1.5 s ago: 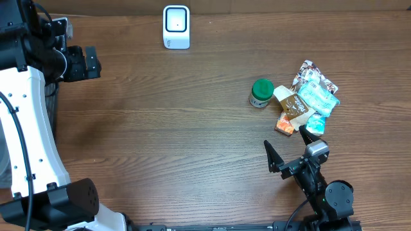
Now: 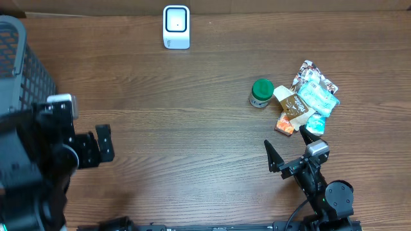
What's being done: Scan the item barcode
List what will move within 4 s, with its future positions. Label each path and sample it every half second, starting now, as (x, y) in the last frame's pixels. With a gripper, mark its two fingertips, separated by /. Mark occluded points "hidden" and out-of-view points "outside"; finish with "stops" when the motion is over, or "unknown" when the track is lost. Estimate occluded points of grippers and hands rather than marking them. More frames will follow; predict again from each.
robot's left gripper: (64, 133)/(109, 128) (80, 116)/(125, 120) (108, 127)/(146, 134) (112, 132)/(147, 138) stops

